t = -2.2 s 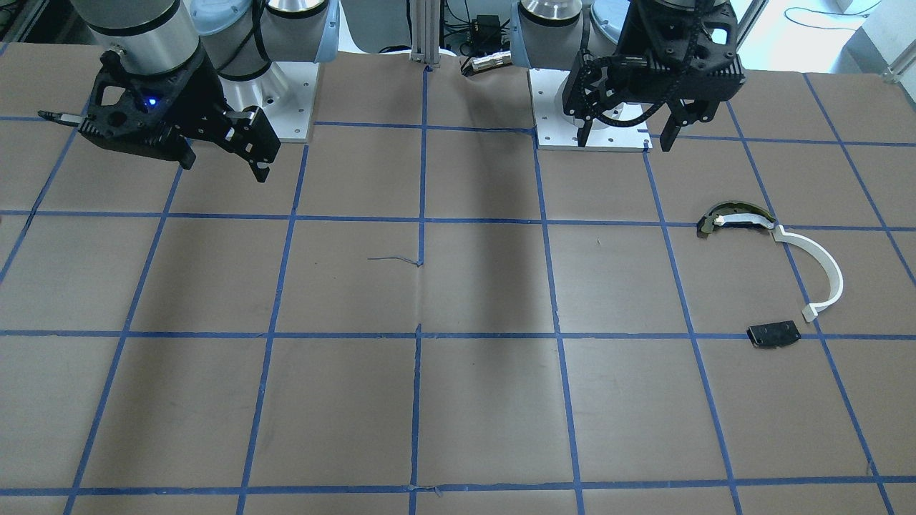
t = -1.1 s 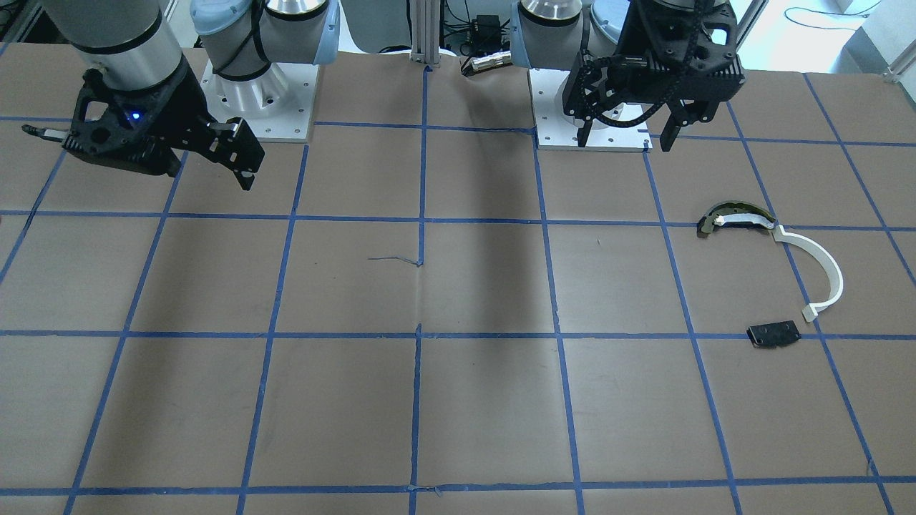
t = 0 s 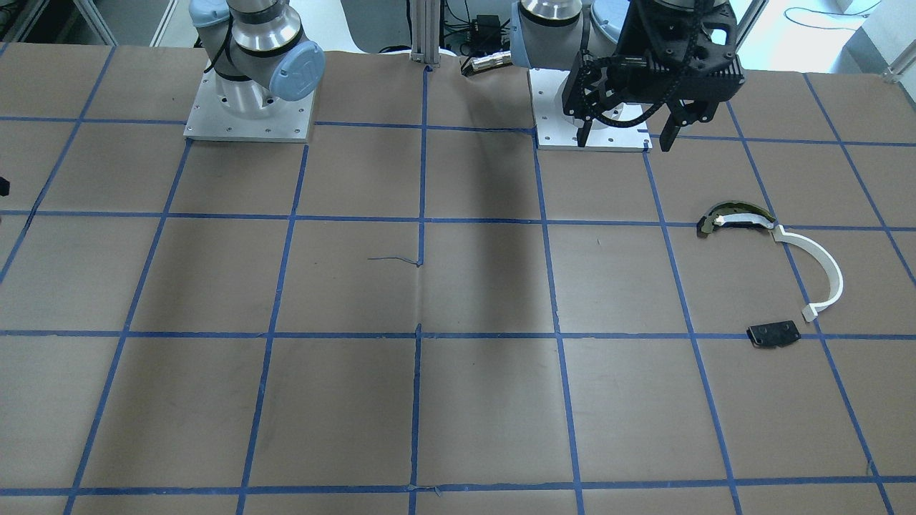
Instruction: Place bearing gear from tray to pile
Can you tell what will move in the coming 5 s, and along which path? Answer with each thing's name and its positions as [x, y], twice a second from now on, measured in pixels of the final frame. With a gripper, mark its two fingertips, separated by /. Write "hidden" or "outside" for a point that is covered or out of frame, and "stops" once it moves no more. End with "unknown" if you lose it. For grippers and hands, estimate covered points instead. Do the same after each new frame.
robot's right gripper: [1, 194]/outside outside outside outside outside outside outside outside outside outside outside

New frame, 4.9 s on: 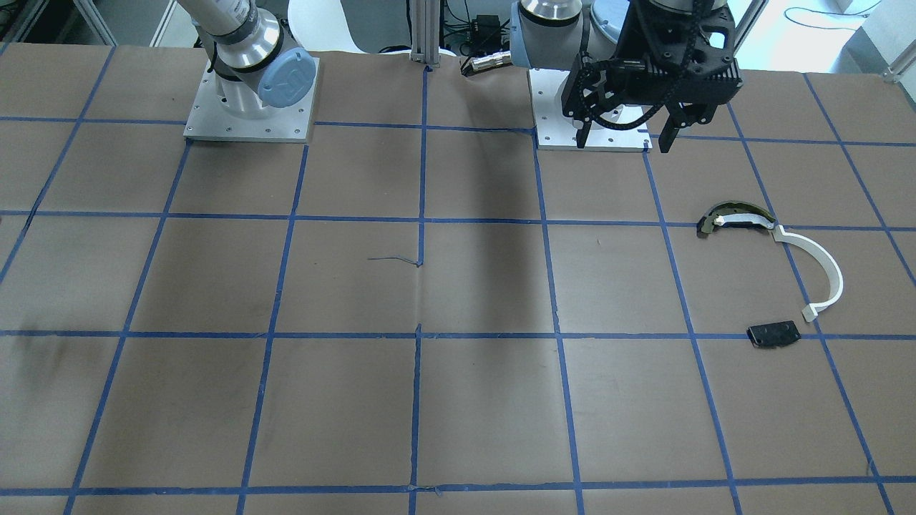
robot's left gripper: [659, 149]/[583, 144] [659, 148]/[584, 144] [660, 149]/[584, 144] [663, 151]/[588, 146] [680, 161]/[605, 156] [644, 175]/[574, 167] [627, 205]/[560, 198] [539, 242]/[479, 240] [473, 265]/[418, 262] [461, 286]/[410, 281] [461, 293]/[413, 290]
robot's right gripper: outside [158, 343]/[141, 350] [328, 322]/[313, 324] [417, 298]/[404, 299] [432, 296]/[419, 298] [446, 303]/[412, 308] [388, 330]/[331, 331] [212, 358]/[155, 343] [34, 308]/outside outside outside

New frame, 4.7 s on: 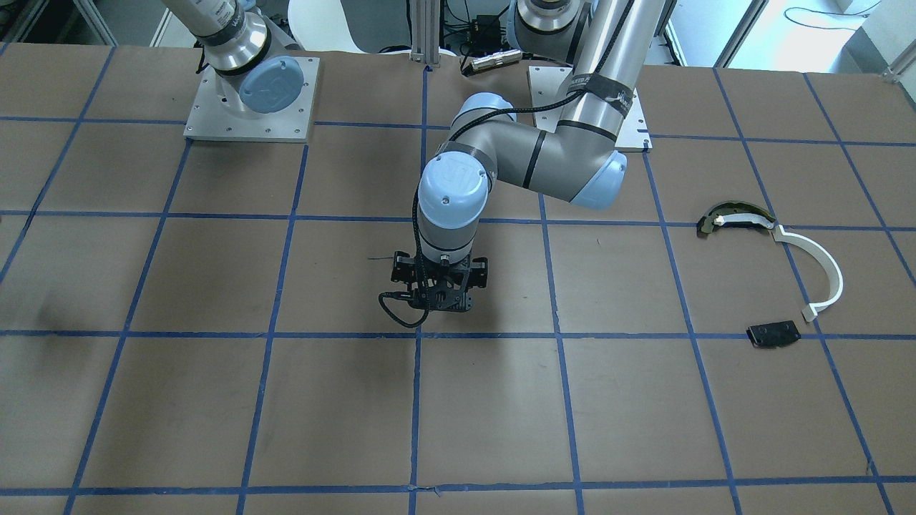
robot's left gripper: [461, 290]/[410, 286] [460, 294]/[414, 291] [451, 297]/[420, 295] [450, 301]/[418, 299] [447, 302]/[422, 300] [441, 303]/[429, 302] [487, 298]/[474, 294] [621, 286]/[607, 280] [734, 275]/[722, 269] [758, 284]/[746, 278] [773, 283]/[747, 271]
robot's right gripper: outside outside outside outside outside outside outside outside outside [50, 323]/[36, 319] [279, 335]/[267, 329]

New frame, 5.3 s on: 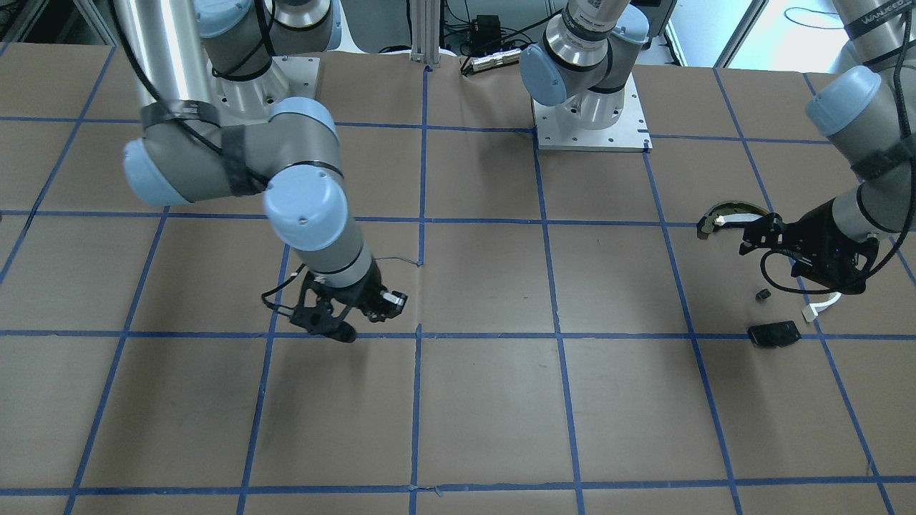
robot's left gripper: [786, 274]/[741, 254] [776, 260]/[729, 244] [758, 257]/[706, 245] [712, 253]/[656, 246] [585, 265]/[529, 264] [491, 273]/[439, 274] [465, 276]/[418, 281] [464, 282]/[418, 286] [473, 291]/[427, 288] [470, 297]/[428, 293] [458, 298]/[438, 296]
robot's right gripper: [378, 318]/[366, 313] [449, 294]/[437, 291] [461, 294]/[426, 285] [368, 302]/[314, 293] [260, 245]/[200, 238] [242, 197]/[178, 192] [232, 196]/[166, 188] [233, 192]/[166, 184] [261, 185]/[192, 182] [255, 186]/[185, 183] [253, 187]/[184, 184]

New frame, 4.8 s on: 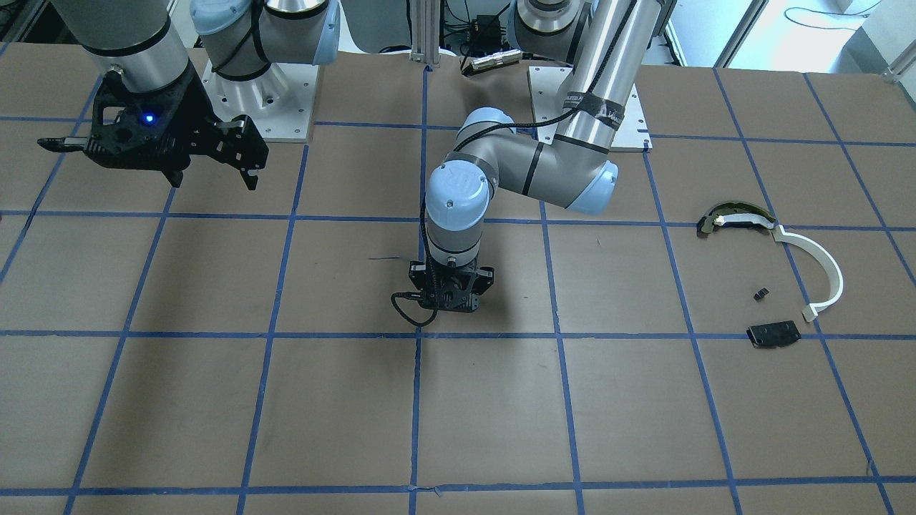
small black bearing gear: [760, 293] [760, 293] [760, 293] [760, 293] [760, 293] [760, 293] [762, 293] [767, 290] [775, 286] [782, 282] [784, 280]
robot's left gripper: [462, 298]/[435, 296] [456, 298]/[441, 296] [488, 293]/[474, 291] [631, 282]/[618, 276] [736, 279]/[724, 270] [764, 296]/[753, 287] [774, 291]/[763, 283] [785, 292]/[762, 274] [788, 285]/[762, 266] [778, 273]/[737, 256] [728, 222]/[660, 214]
robot's right gripper: [253, 186]/[183, 184] [252, 188]/[183, 185] [249, 189]/[180, 185] [251, 187]/[183, 184] [253, 181]/[184, 178] [251, 179]/[182, 176] [254, 178]/[185, 175] [254, 178]/[185, 175] [252, 178]/[183, 175] [251, 176]/[183, 173] [256, 167]/[188, 165]

